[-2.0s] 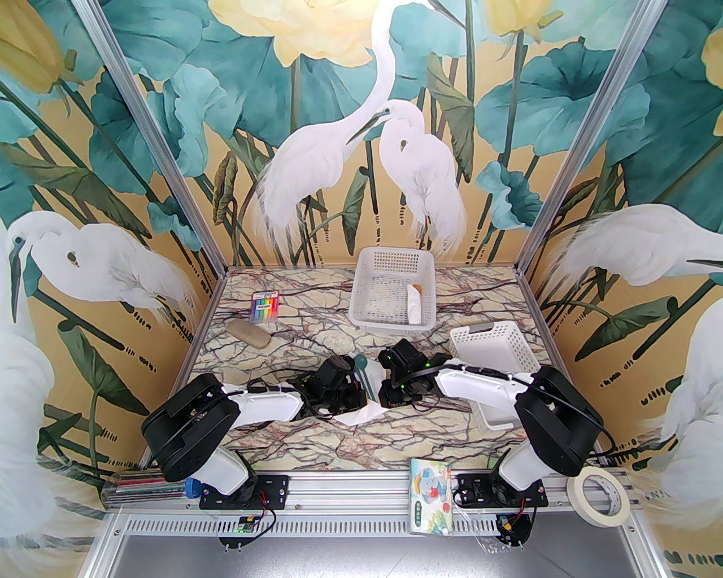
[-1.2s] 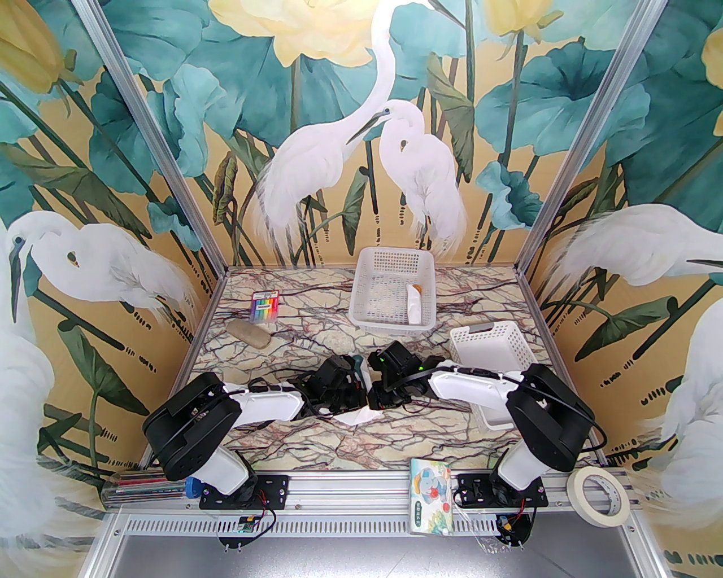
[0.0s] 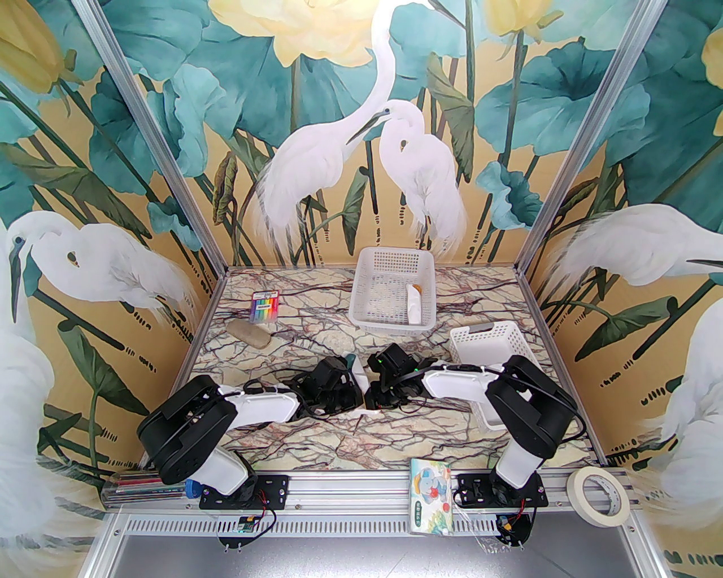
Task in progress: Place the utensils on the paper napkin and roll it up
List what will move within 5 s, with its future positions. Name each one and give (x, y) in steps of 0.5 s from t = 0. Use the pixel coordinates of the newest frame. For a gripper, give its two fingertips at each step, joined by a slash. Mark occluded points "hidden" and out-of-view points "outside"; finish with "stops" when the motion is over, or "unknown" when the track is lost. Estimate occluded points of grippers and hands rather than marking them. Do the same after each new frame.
white paper napkin: (354, 391) (351, 389) (351, 390) (350, 390) (349, 391) (348, 392) (342, 396) stops
left gripper: (361, 399)/(358, 403) (358, 395)/(355, 400) (356, 401)/(352, 406) (354, 407)/(350, 412) (351, 413)/(348, 418) (351, 413)/(348, 418) (351, 413)/(348, 418) (349, 406)/(345, 413) (347, 396)/(338, 407) (344, 386)/(332, 400) (342, 383)/(328, 399)
right gripper: (367, 403)/(371, 406) (365, 404)/(368, 408) (365, 402)/(369, 406) (366, 400)/(369, 404) (366, 399)/(369, 402) (367, 399)/(371, 402) (356, 409)/(359, 412) stops

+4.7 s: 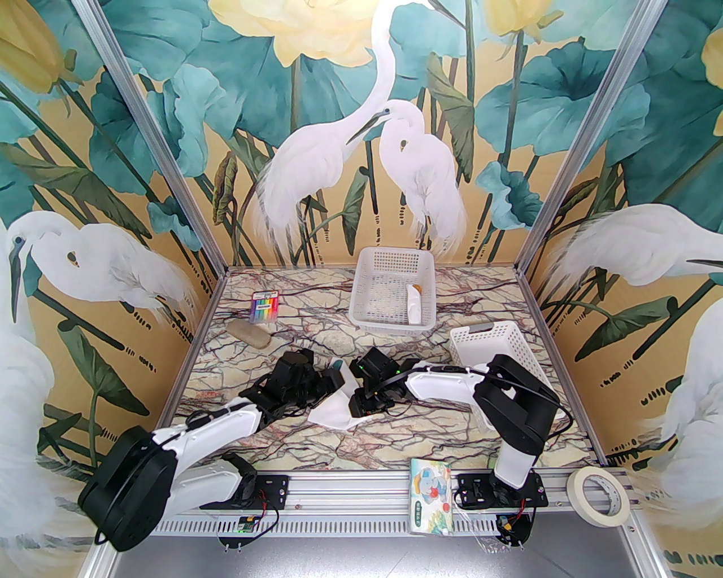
left gripper: (343, 382)/(330, 397) (342, 383)/(327, 400) (338, 387)/(323, 403) stops
right gripper: (352, 411)/(356, 414) (352, 411)/(355, 414) (349, 412)/(352, 415) (349, 405)/(355, 412) (363, 404)/(369, 414) (365, 410)/(369, 417) (367, 412)/(371, 418) (368, 411)/(372, 416) (359, 407)/(362, 411) stops

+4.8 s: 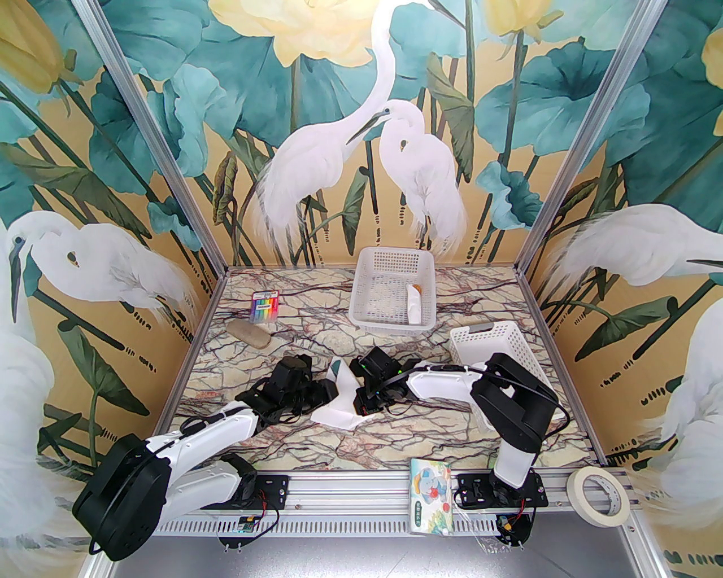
right gripper: (357, 409)/(360, 413) (356, 403)/(361, 410) (356, 397)/(363, 406) (362, 406)/(367, 414) (367, 412)/(372, 418) (358, 401)/(363, 407) (348, 392)/(353, 398) (345, 392)/(351, 399) (345, 391)/(351, 398) (346, 389)/(353, 396) (354, 388)/(362, 395)

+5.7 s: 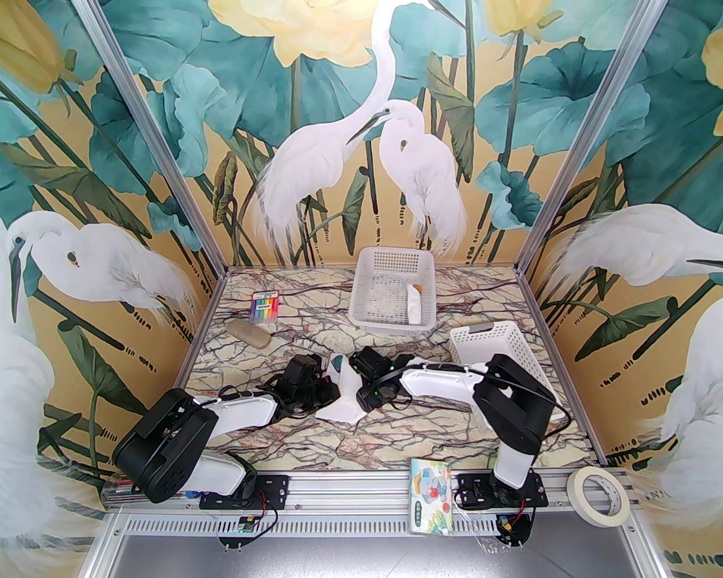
left gripper: (339, 393)/(336, 397) (336, 393)/(328, 402) (333, 393)/(320, 407) (331, 403)/(315, 420) (333, 401)/(319, 418) (342, 389)/(327, 410) (343, 386)/(328, 406) (345, 391)/(329, 410) (336, 397)/(321, 414) (332, 399)/(319, 414) (342, 387)/(333, 399)

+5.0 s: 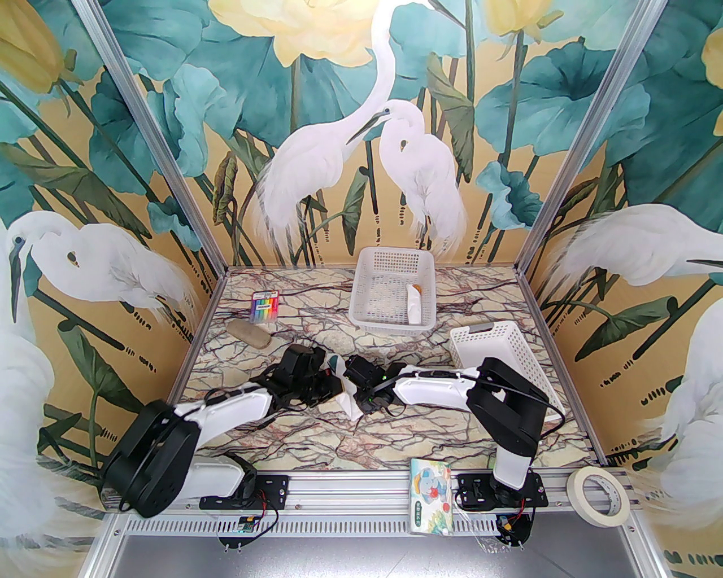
left gripper: (342, 387)/(333, 399) (349, 385)/(342, 392) (349, 385)/(344, 390) (349, 385)/(344, 389) (348, 383)/(344, 389) (350, 376)/(343, 385) (353, 369)/(344, 381) (359, 367)/(349, 377) (364, 365)/(353, 375) stops

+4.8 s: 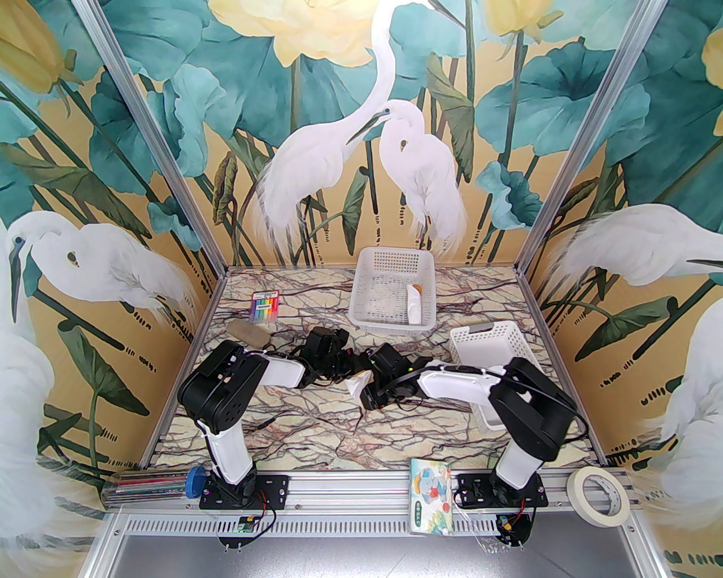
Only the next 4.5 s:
white paper napkin: (357, 382) (357, 381) (357, 381) (358, 380) (358, 380) (358, 380) (360, 382) (362, 383) (364, 373) (370, 344)
teal spoon: hidden hidden hidden hidden hidden hidden hidden (357, 371) (357, 362) (362, 332)
left gripper: (365, 366)/(356, 375) (364, 366)/(355, 375) (363, 366)/(355, 375) (363, 366)/(355, 375) (363, 361)/(352, 373) (363, 354)/(349, 369) (351, 363)/(336, 380) (343, 371)/(326, 393) (342, 366)/(324, 392) (343, 354)/(325, 377)
right gripper: (363, 401)/(369, 411) (360, 396)/(366, 405) (358, 390)/(363, 400) (361, 393)/(367, 402) (364, 397)/(370, 404) (366, 399)/(370, 405) (368, 401)/(372, 406) (369, 403)/(373, 407) (370, 398)/(374, 403) (374, 375)/(377, 381)

